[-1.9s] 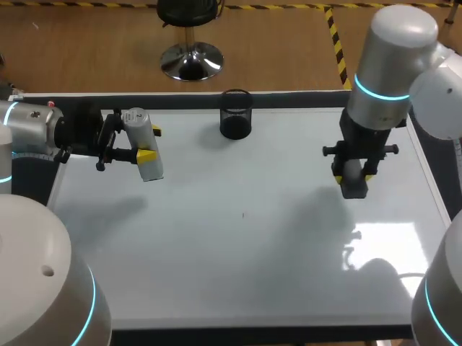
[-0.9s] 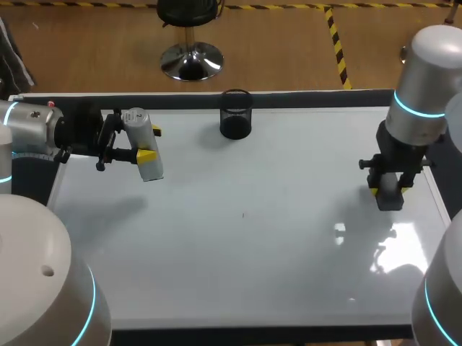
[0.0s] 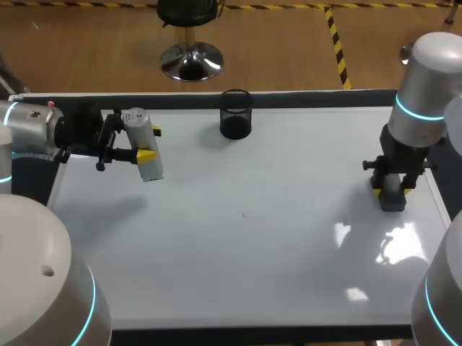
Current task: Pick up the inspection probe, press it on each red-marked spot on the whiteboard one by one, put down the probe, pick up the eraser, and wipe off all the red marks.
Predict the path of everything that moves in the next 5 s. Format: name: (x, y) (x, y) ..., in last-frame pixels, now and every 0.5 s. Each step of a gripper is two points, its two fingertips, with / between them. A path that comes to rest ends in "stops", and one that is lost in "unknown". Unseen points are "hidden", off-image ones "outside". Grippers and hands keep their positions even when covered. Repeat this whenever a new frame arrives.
grey inspection probe: (144, 145) (144, 145) (144, 145) (144, 145) (144, 145) (148, 142) (152, 140) (168, 121) (183, 102) (197, 82) (208, 71)
robot's left gripper: (161, 132)/(157, 151) (161, 132)/(157, 151) (161, 132)/(157, 151) (161, 132)/(157, 151) (161, 132)/(157, 151) (161, 132)/(157, 151) (169, 128)/(165, 146) (186, 113)/(180, 129) (201, 92)/(194, 109) (214, 74)/(207, 89) (224, 61)/(217, 76)
robot's right gripper: (378, 194)/(397, 195) (378, 193)/(398, 193) (370, 186)/(406, 187) (371, 173)/(408, 174) stops

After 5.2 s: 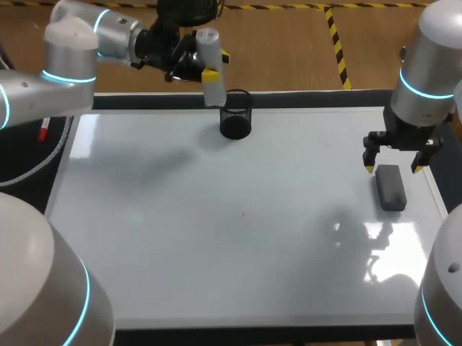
grey inspection probe: (212, 67) (221, 62) (229, 59) (234, 61) (232, 68) (232, 75) (234, 82) (236, 89) (238, 96) stops
robot's left gripper: (229, 58)/(221, 73) (238, 52)/(231, 66) (246, 51)/(238, 64) (252, 52)/(243, 64) (248, 60)/(240, 72) (249, 65)/(241, 77) (250, 73)/(242, 84) (253, 82)/(245, 92) (254, 89)/(246, 99) (253, 90)/(245, 100) (252, 88)/(242, 101)

